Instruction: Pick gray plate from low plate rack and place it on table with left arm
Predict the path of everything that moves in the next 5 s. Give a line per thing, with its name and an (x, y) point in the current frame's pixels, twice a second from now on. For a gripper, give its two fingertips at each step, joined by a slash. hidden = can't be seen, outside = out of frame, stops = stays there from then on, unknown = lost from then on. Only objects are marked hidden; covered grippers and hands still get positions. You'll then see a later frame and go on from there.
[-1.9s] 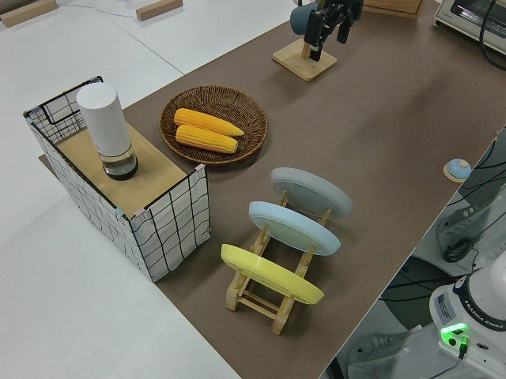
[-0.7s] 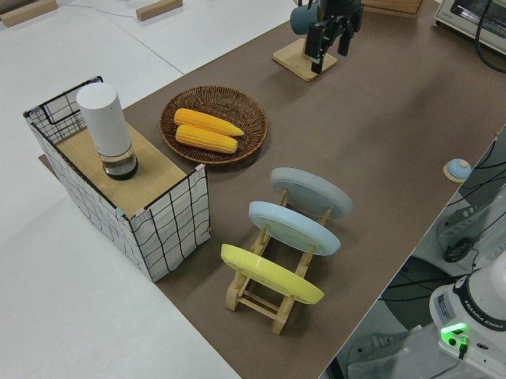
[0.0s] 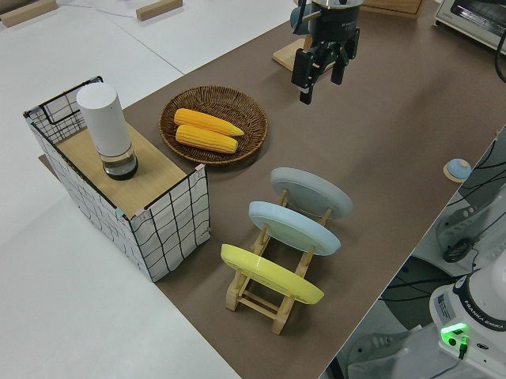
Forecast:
gray plate: (311, 193) (311, 193) (311, 193) (311, 193) (312, 193) (313, 191) (314, 190) (317, 180) (323, 165) (338, 144) (362, 118)
robot's left gripper: (335, 82)/(307, 100) (336, 108)/(308, 130) (334, 133)/(307, 152) (328, 153)/(301, 172) (322, 169)/(296, 187) (319, 177)/(294, 196) (308, 189)/(304, 193) (308, 188)/(306, 190) (315, 174)/(313, 176) (327, 144)/(325, 145) (352, 116)/(350, 118)

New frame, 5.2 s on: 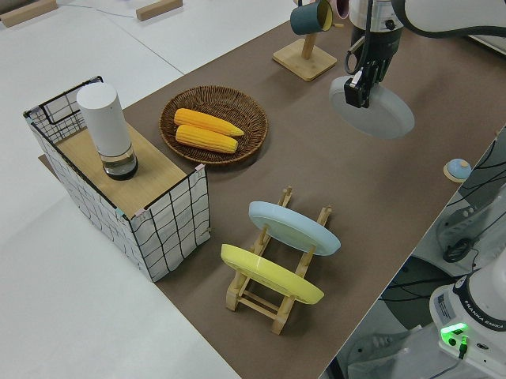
gray plate: (372, 107) hidden hidden hidden hidden hidden hidden (365, 162) stops
robot's left gripper: (362, 108)/(360, 110) (377, 96)/(375, 98) (370, 116)/(369, 118) (365, 134)/(363, 136) (365, 149)/(364, 152) (360, 159)/(358, 162) (361, 158)/(354, 167) (366, 148)/(344, 175) (360, 145)/(337, 171) (349, 110)/(324, 135) (343, 72)/(323, 94)

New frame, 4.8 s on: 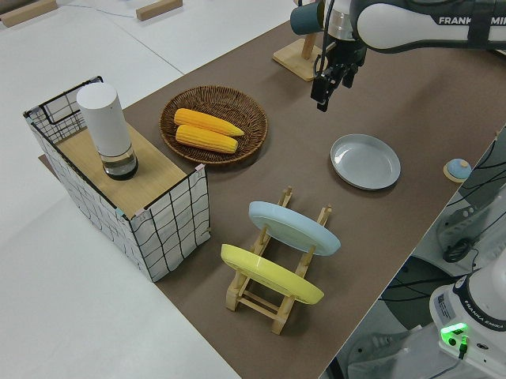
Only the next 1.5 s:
robot's left gripper: (345, 88)/(322, 110) (338, 62)/(319, 85) (336, 65)/(317, 87) (333, 71)/(312, 92)

